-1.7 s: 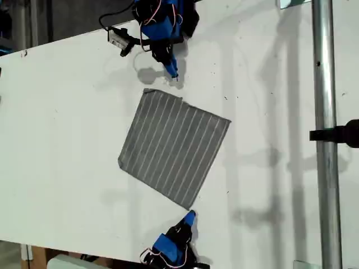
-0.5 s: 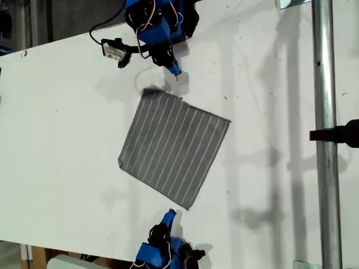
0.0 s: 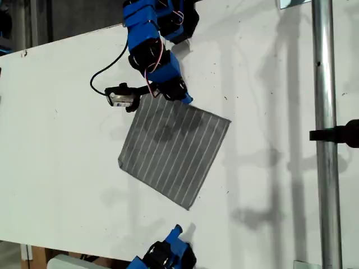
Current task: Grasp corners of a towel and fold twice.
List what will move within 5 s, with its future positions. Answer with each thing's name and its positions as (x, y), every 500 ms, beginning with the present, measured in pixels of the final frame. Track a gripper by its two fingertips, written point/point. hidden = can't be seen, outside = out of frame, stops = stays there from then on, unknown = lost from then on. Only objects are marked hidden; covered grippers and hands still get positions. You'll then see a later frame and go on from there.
robot's left gripper: (183, 225)/(183, 225) (183, 227)/(183, 227) (185, 228)/(184, 228) (186, 228)/(186, 228) (187, 230)/(187, 230) (188, 230)/(188, 230) (188, 227)/(188, 227) (167, 201)/(163, 206) (178, 199)/(167, 207) (184, 195)/(175, 203) (185, 198)/(183, 201)
robot's right gripper: (185, 97)/(185, 98) (202, 115)/(202, 115) (212, 121)/(212, 121) (210, 125)/(216, 136) (209, 119)/(217, 133) (211, 116)/(218, 127) (211, 117)/(211, 117) (211, 118)/(211, 118) (212, 118)/(212, 118) (213, 117)/(213, 117) (214, 116)/(214, 116)

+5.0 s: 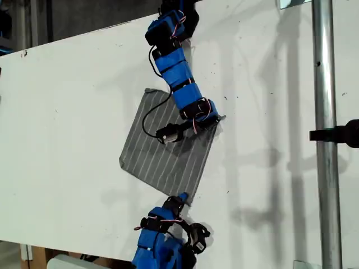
gray striped towel: (170, 145) (181, 145) (192, 146) (177, 139) (164, 133) (168, 133) stops
robot's left gripper: (185, 198)/(183, 201) (192, 198)/(192, 198) (196, 199)/(196, 199) (162, 183)/(161, 183) (135, 167)/(134, 167) (153, 173)/(153, 174) (160, 175)/(159, 177) (151, 187)/(146, 195) (163, 208)/(163, 208) (187, 206)/(187, 206) (187, 206)/(187, 206)
robot's right gripper: (214, 116)/(214, 116) (216, 115)/(216, 115) (223, 115)/(223, 116) (187, 93)/(187, 93) (154, 85)/(154, 86) (176, 96)/(176, 96) (181, 97)/(181, 97) (178, 86)/(183, 102) (186, 60)/(184, 69) (189, 59)/(186, 71) (182, 82)/(177, 105)

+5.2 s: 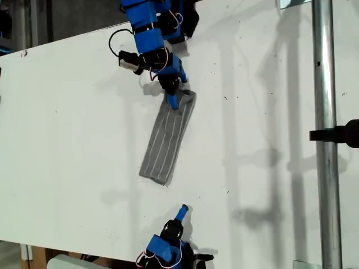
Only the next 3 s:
gray striped towel: (168, 134) (167, 137) (163, 139) (173, 120) (180, 123) (179, 126) (179, 129)
robot's right gripper: (183, 80)/(176, 101) (186, 92)/(178, 110) (171, 100)/(170, 103) (181, 74)/(181, 75) (173, 118)/(173, 119) (158, 131)/(157, 137) (174, 75)/(174, 75)

